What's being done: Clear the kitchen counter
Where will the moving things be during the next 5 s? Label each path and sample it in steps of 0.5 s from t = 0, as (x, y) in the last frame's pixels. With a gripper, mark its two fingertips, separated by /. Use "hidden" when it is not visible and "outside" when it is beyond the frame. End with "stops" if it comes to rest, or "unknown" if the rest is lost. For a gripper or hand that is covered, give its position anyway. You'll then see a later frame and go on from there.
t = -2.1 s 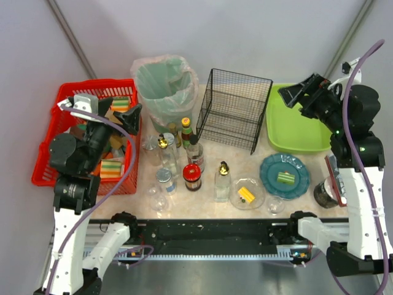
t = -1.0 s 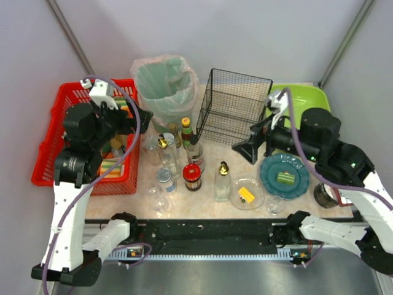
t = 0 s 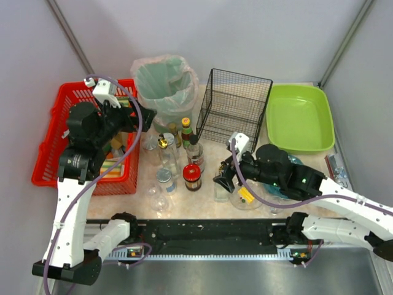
square glass bottle with gold spout: (222, 183) (222, 183) (223, 177) (230, 156) (249, 112) (255, 86) (260, 69) (258, 67) (254, 78) (251, 88) (252, 93)
robot's left gripper: (133, 109)/(155, 110) (134, 108)/(155, 110) (135, 109)/(156, 111) (134, 109)/(155, 110) (132, 104)/(154, 106) (132, 106)/(154, 107) (129, 102)/(152, 105) (129, 101)/(151, 103) stops
robot's right gripper: (214, 178)/(225, 161) (213, 175)/(223, 164) (216, 172)/(221, 166) (222, 139)/(229, 133) (242, 85)/(251, 80) (245, 57)/(254, 52) (252, 39)/(261, 35) (250, 37)/(258, 34) (248, 44)/(255, 40) (244, 70)/(250, 67) (246, 75)/(252, 72)

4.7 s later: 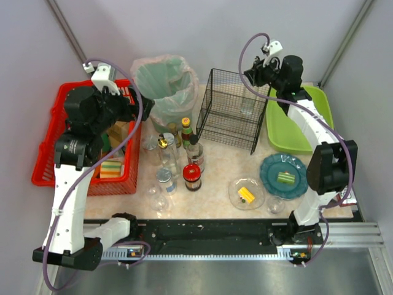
square glass bottle with gold spout: (250, 91) (253, 95) (255, 97) (255, 97) (255, 97) (255, 97) (255, 97) (255, 97) (255, 97) hidden hidden
clear bottle with black cap and red label: (195, 155) (195, 155) (195, 155) (195, 155) (195, 155) (195, 155) (195, 155) (202, 155) (209, 147) (217, 107) (226, 79)
robot's left gripper: (130, 100)/(153, 101) (130, 102)/(153, 103) (129, 105)/(152, 106) (128, 108)/(151, 109) (135, 118)/(156, 118) (140, 122)/(160, 124) (141, 123)/(160, 125) (141, 123)/(160, 125) (143, 117)/(161, 119) (144, 103)/(162, 105) (144, 103)/(162, 105)
robot's right gripper: (245, 72)/(251, 68) (246, 77)/(253, 74) (243, 79)/(259, 71) (256, 66)/(278, 56) (216, 131)/(229, 113) (188, 150)/(202, 137) (184, 146)/(194, 139) (189, 141)/(195, 137) (201, 132)/(208, 128) (213, 86)/(222, 83) (229, 55)/(238, 53)

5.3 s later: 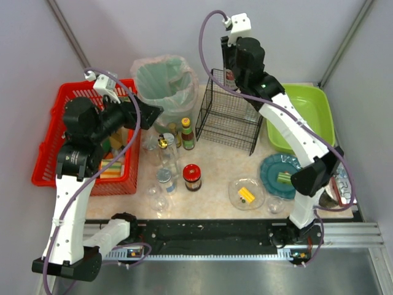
clear bottle with black cap and red label: (230, 69) (235, 69) (236, 78) (235, 92) stops
robot's left gripper: (144, 105)/(162, 107) (144, 105)/(162, 108) (145, 107)/(163, 110) (146, 112)/(164, 114) (147, 114)/(165, 116) (147, 115)/(165, 117) (146, 114)/(164, 116) (138, 120)/(158, 123) (121, 133)/(144, 133) stops
robot's right gripper: (227, 48)/(235, 46) (232, 47)/(241, 46) (235, 55)/(242, 55) (232, 72)/(239, 72) (232, 75)/(239, 75) (231, 72)/(242, 73) (229, 59)/(249, 59) (202, 102)/(218, 87) (184, 152)/(192, 131) (164, 157)/(173, 138) (156, 151)/(164, 138)

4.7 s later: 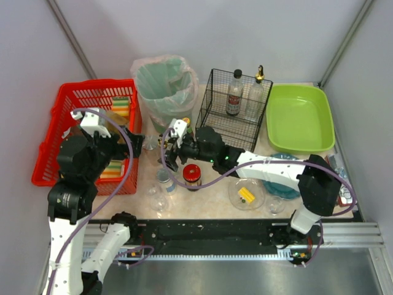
square glass bottle with gold spout: (168, 158) (169, 158) (172, 152) (174, 142) (188, 108) (204, 80) (214, 64) (217, 60) (217, 68) (217, 81) (218, 88)
robot's left gripper: (120, 134)/(143, 134) (120, 135)/(143, 135) (121, 135)/(144, 135) (122, 135)/(145, 136) (126, 135)/(148, 135) (128, 134)/(150, 135) (129, 134)/(151, 135) (130, 134)/(152, 134) stops
robot's right gripper: (158, 160)/(167, 142) (158, 148)/(163, 141) (158, 147)/(162, 141) (165, 130)/(170, 124) (177, 93)/(183, 88) (201, 58)/(208, 54) (205, 44)/(212, 40) (212, 39)/(219, 36) (210, 52)/(216, 49) (208, 66)/(214, 63) (206, 69)/(216, 65)

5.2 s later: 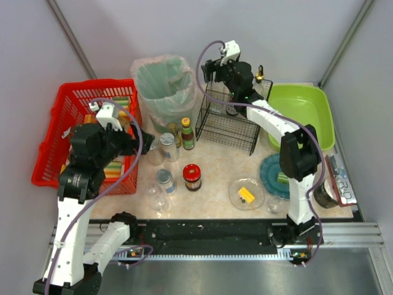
jar with red lid: (192, 177) (192, 177) (192, 177) (192, 177) (192, 177) (192, 177) (194, 175) (210, 164) (244, 113) hidden hidden
robot's left gripper: (132, 135)/(153, 136) (132, 136)/(153, 137) (148, 142)/(165, 145) (151, 128)/(168, 130) (151, 130)/(168, 133) (138, 129)/(158, 130) (134, 129)/(154, 129) (137, 130)/(157, 131) (140, 130)/(159, 132) stops
robot's right gripper: (202, 66)/(220, 59) (211, 46)/(233, 39) (212, 118)/(232, 106) (193, 168)/(210, 153) (188, 171)/(205, 157) (184, 177)/(201, 163) (187, 175)/(197, 168) (200, 163)/(213, 154) (240, 105)/(257, 104) (244, 96)/(261, 98) (246, 96)/(262, 100)

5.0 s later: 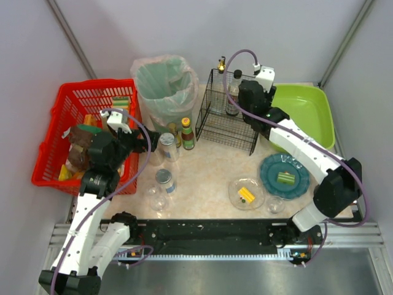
sauce bottle with yellow cap and green label: (187, 134) (187, 134) (187, 134) (187, 134) (187, 134) (187, 134) (187, 134) (187, 134) (187, 134) (188, 132) (212, 101)
robot's right gripper: (246, 95)/(262, 99) (246, 104)/(261, 107) (244, 109)/(259, 113) (242, 109)/(259, 113) (242, 99)/(262, 104) (212, 110)/(231, 103) (180, 133)/(194, 123) (179, 126)/(189, 120) (181, 126)/(187, 122) (183, 122)/(189, 118) (212, 92)/(220, 89)

